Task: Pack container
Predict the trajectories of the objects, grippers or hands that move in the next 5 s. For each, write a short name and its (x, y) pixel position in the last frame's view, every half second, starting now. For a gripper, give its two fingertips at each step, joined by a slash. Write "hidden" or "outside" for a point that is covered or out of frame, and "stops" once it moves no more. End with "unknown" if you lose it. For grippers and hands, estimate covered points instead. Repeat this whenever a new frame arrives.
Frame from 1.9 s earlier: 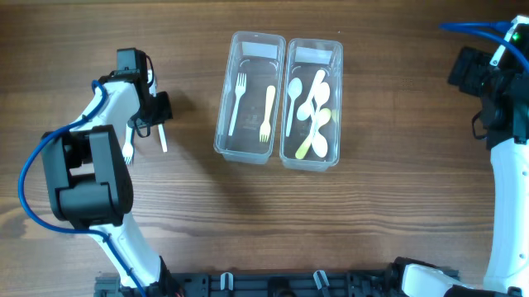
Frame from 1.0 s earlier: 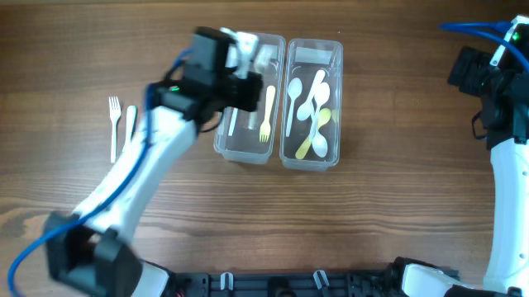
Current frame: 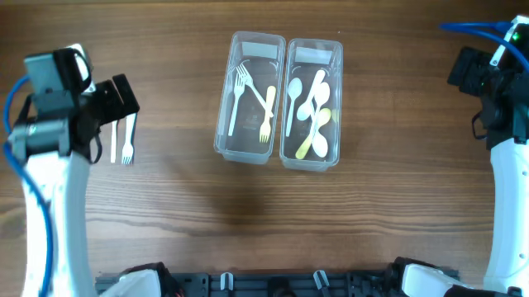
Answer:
light blue plastic fork: (129, 135) (129, 135) (129, 135) (133, 127) (137, 119) (137, 112) (177, 87) (238, 107) (252, 115) stops
robot's left gripper: (78, 105)/(126, 90) (114, 134)/(151, 123) (127, 136)/(163, 132) (143, 136)/(164, 134) (152, 132)/(152, 132) (139, 114)/(140, 114) (170, 98)/(170, 98) (244, 94)/(246, 95) (171, 66)/(215, 67) (72, 120)/(114, 102) (111, 129)/(147, 122)

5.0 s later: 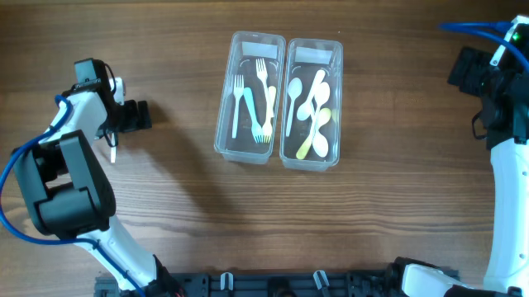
white plastic fork: (114, 129) (121, 128) (126, 108) (161, 81) (250, 103) (250, 112) stops
robot's left gripper: (111, 129)/(147, 122) (121, 129)/(135, 126) (129, 124)/(129, 124) (160, 69)/(161, 69) (256, 96)/(262, 98) (149, 52)/(193, 44) (78, 71)/(122, 48) stops
robot's right gripper: (468, 57)/(522, 71) (468, 57)/(522, 71) (468, 57)/(522, 71) (468, 57)/(522, 71) (468, 57)/(522, 71) (468, 57)/(522, 71) (468, 57)/(522, 71) (468, 57)/(522, 71) (468, 57)/(522, 71) (468, 57)/(522, 71) outside

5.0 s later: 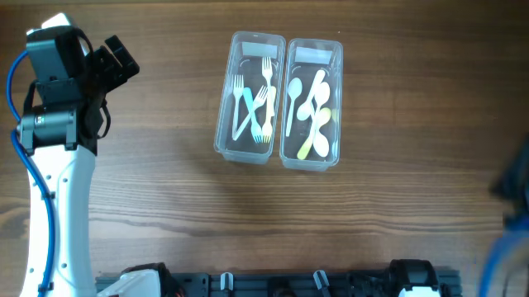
robot's left gripper: (78, 72)/(121, 48) (78, 72)/(121, 48) (78, 72)/(121, 48) (78, 72)/(121, 48) (78, 72)/(121, 48) (78, 72)/(121, 48) (78, 72)/(121, 48) (59, 84)/(109, 59) (1, 201)/(63, 179) (89, 163)/(134, 148) (113, 172)/(153, 158)
robot's right gripper: outside outside (448, 155)/(507, 159) (398, 145)/(443, 148) (370, 155)/(417, 147) (378, 153)/(425, 148) stops

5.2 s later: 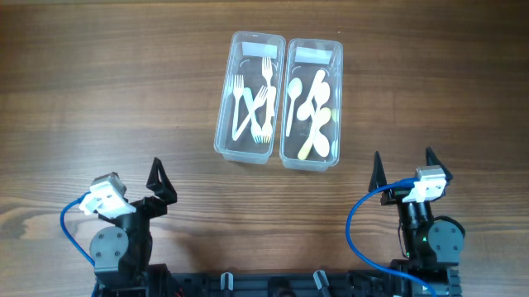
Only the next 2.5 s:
robot's left gripper: (117, 173)/(157, 160) (129, 174)/(167, 163) (127, 168)/(168, 161) (132, 162)/(179, 167) stops

